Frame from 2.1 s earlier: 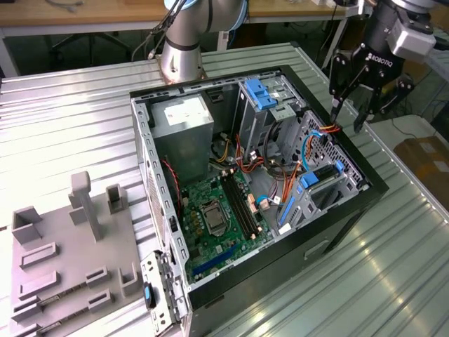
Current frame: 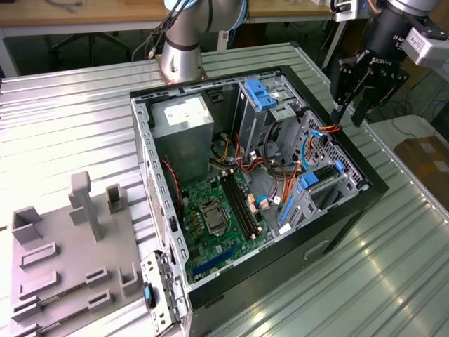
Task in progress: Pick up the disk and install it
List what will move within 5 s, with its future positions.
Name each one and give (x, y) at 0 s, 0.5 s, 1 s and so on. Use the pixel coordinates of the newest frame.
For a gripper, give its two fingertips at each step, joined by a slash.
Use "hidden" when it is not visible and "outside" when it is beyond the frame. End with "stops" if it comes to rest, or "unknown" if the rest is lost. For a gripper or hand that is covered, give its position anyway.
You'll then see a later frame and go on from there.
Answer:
gripper: (318, 111)/(340, 110) (315, 107)/(337, 106) (314, 107)/(334, 105) (314, 108)/(333, 105) (314, 108)/(332, 104) (313, 110)/(331, 106) (315, 112)/(332, 107) (313, 113)/(331, 108) (313, 114)/(331, 111) stops

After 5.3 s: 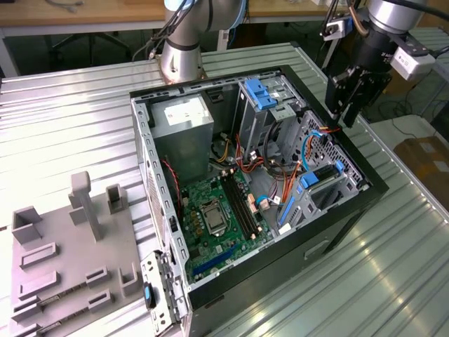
gripper: (314, 117)/(333, 112) (317, 117)/(329, 114) (317, 117)/(329, 114) (320, 117)/(326, 115) (321, 117)/(324, 116) (321, 116)/(324, 116) (322, 115)/(325, 114) (323, 113)/(326, 113) (323, 113)/(326, 112) stops

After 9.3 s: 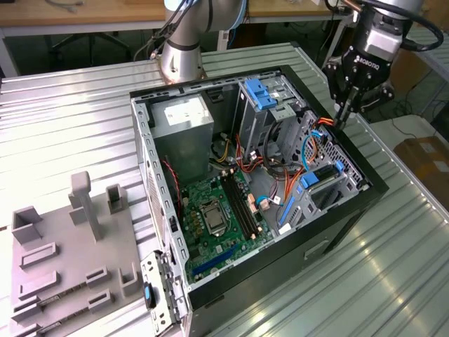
black SATA power connector: (337, 126) (336, 126) (335, 127) (333, 127) (332, 128) (332, 128) (332, 129) (332, 130) (332, 131) (333, 133) (333, 135)
gripper: (322, 113)/(326, 115) (321, 114)/(325, 115) (317, 115)/(321, 117) (317, 116)/(321, 117) (317, 116)/(320, 118) (317, 117)/(320, 119) (317, 117)/(320, 119) (317, 117)/(320, 119) (318, 118)/(321, 121) (321, 122)/(324, 124) (319, 123)/(322, 125)

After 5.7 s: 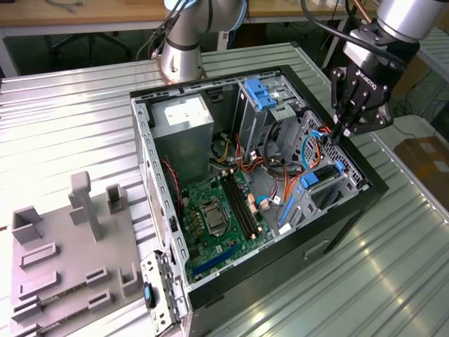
black SATA power connector: (334, 139) (334, 142) (334, 145) (334, 147) (333, 148) (334, 152) (334, 155) (333, 157) (331, 158) (330, 160) (330, 165)
gripper: (321, 127)/(324, 129) (321, 128)/(323, 130) (324, 132)/(326, 135) (321, 134)/(323, 137) (319, 134)/(322, 137) (322, 138)/(325, 141) (322, 139)/(324, 142) (319, 141)/(322, 144) (318, 143)/(321, 146) (318, 145)/(321, 148) (318, 148)/(321, 151)

